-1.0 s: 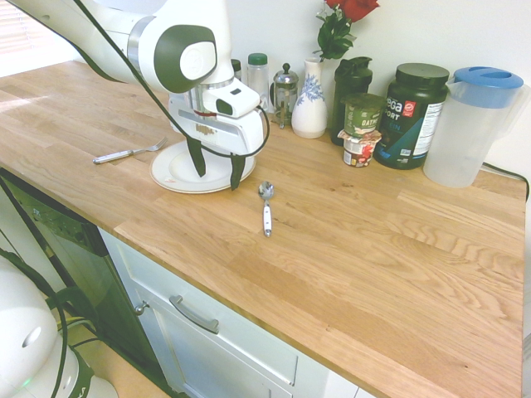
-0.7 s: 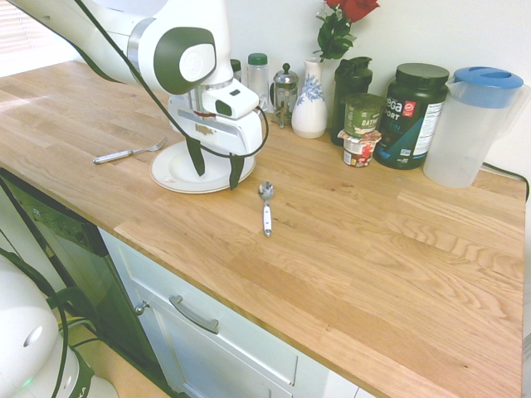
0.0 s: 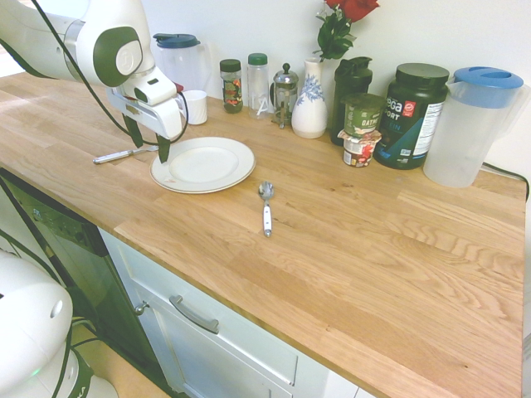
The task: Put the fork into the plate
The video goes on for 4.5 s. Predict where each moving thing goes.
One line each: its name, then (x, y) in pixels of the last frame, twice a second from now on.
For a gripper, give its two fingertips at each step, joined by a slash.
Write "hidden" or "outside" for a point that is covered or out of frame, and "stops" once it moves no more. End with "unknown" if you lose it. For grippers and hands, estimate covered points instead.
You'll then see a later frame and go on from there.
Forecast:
metal fork with white handle: (130, 153) (130, 153) (130, 153) (130, 151) (129, 150) (130, 149) (152, 139) (174, 129) (187, 151) (192, 160)
gripper: (164, 158)/(142, 144) (132, 158)/(113, 144) (124, 160)/(106, 146) (123, 160)/(109, 149) (117, 156)/(110, 150) (115, 153)/(114, 152) (132, 135)/(132, 134) (163, 133)/(162, 132) (172, 156)/(172, 156) (177, 164)/(176, 164)

